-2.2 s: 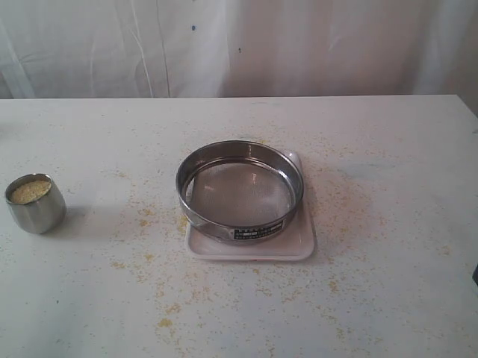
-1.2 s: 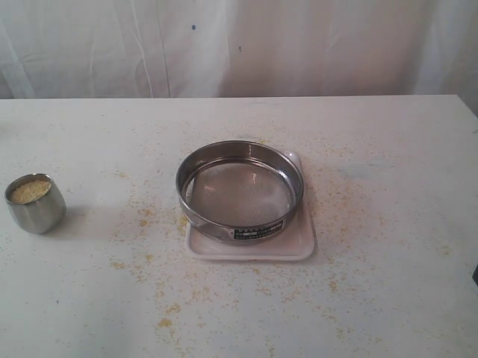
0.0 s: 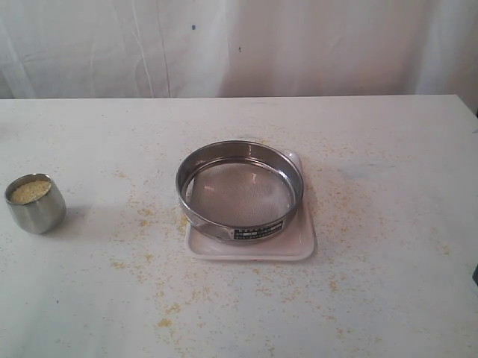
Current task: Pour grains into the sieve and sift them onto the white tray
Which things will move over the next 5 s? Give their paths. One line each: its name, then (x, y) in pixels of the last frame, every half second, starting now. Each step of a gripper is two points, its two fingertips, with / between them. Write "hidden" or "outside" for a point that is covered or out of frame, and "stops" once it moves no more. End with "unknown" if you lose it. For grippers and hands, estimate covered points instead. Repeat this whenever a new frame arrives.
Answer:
small steel cup: (36, 204) (36, 204) (36, 204) (36, 204) (36, 204) (36, 204) (36, 204) (35, 203) (34, 203) (46, 202) (67, 202)
yellow grains: (32, 195) (32, 195) (32, 195) (32, 195) (32, 195) (32, 195) (32, 195) (31, 194) (30, 194) (42, 193) (63, 193)
robot's left gripper: outside outside outside/(29, 216) outside/(46, 223) outside/(65, 217) outside/(68, 217) (1, 210)/(69, 197) (2, 199)/(69, 187) (1, 200)/(68, 188) (15, 197)/(69, 189) (49, 192)/(100, 193)

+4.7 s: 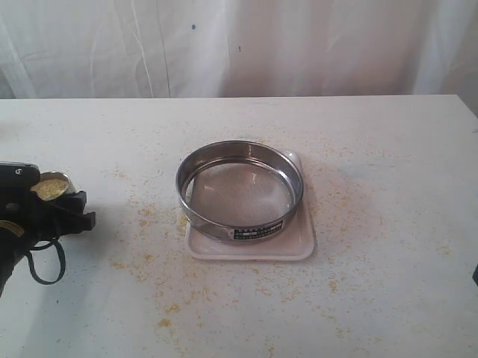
small steel cup: (55, 201) (75, 202) (103, 201) (125, 197) (125, 190) (121, 198) (125, 199) (129, 197) (128, 197) (125, 196) (122, 195)
yellow grains: (51, 192) (72, 194) (101, 192) (122, 188) (124, 181) (119, 188) (123, 188) (127, 187) (126, 188) (122, 188) (119, 188)
robot's left gripper: (33, 193)/(86, 191) (58, 193)/(107, 195) (90, 190)/(136, 198) (111, 186)/(155, 196) (114, 176)/(158, 187) (111, 188)/(156, 198) (115, 187)/(159, 198) (115, 186)/(160, 197) (111, 180)/(159, 188) (102, 187)/(151, 196) (99, 188)/(148, 194)

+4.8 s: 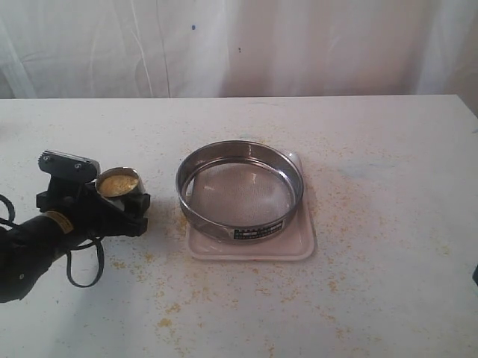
small steel cup: (122, 195) (121, 195) (119, 194) (118, 193) (121, 194) (122, 174) (157, 130) (203, 136) hidden hidden (223, 115)
yellow grains: (119, 188) (118, 187) (116, 187) (116, 186) (118, 186) (119, 167) (157, 122) (219, 142) (245, 199) (246, 202) (247, 204)
robot's left gripper: (101, 188)/(151, 195) (100, 184)/(149, 190) (100, 181)/(149, 186) (103, 182)/(152, 186) (107, 182)/(151, 187) (112, 164)/(157, 173) (149, 116)/(190, 143) (196, 117)/(214, 164) (215, 124)/(206, 172) (234, 109)/(199, 145) (246, 109)/(198, 129)

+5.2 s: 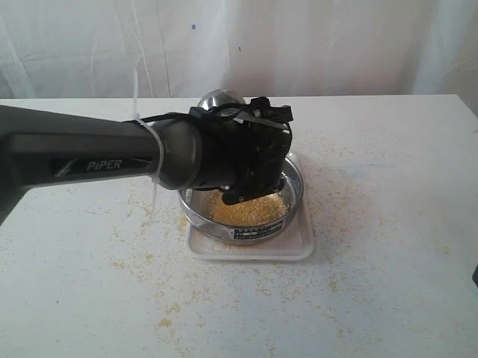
small steel cup: (223, 115) (235, 119) (240, 122) hidden (139, 166) (107, 185) (87, 197) (87, 196) (86, 197) stops
robot's left gripper: (252, 109)/(203, 128) (258, 115)/(207, 134) (266, 111)/(215, 136) (167, 83)/(178, 146) (101, 159)/(149, 181) (72, 179)/(122, 182) (71, 189)/(120, 190) (72, 188)/(121, 190) (63, 182)/(124, 185) (43, 178)/(109, 183) (59, 144)/(93, 152)

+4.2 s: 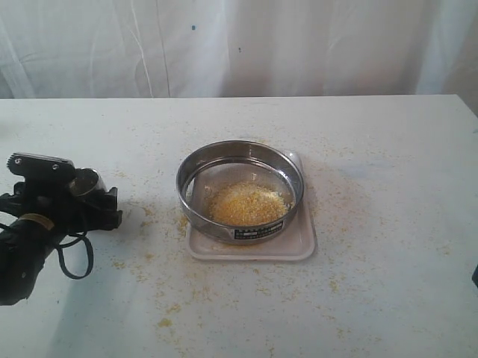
robot's left gripper: (55, 184)/(118, 187) (41, 163)/(110, 171) (78, 143)/(82, 144) (51, 150)/(55, 151) (49, 164)/(53, 166) outside outside outside outside stops

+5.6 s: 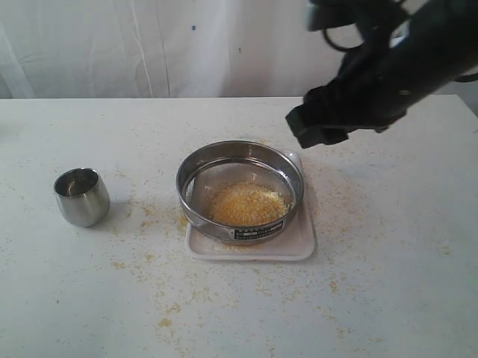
round steel sieve: (240, 191) (240, 191) (240, 191) (240, 191) (240, 191) (240, 191) (238, 195) (237, 187) (239, 177) (243, 169) (243, 172)
robot's right gripper: (298, 142)/(336, 127) (278, 161)/(307, 149) (281, 180)/(307, 171) (279, 179)/(300, 172) (268, 178)/(289, 172) (269, 186)/(289, 178) (277, 186)/(285, 183) (279, 174)/(281, 173) (284, 168)/(286, 167) (288, 156)/(290, 156) (282, 163)/(284, 162)

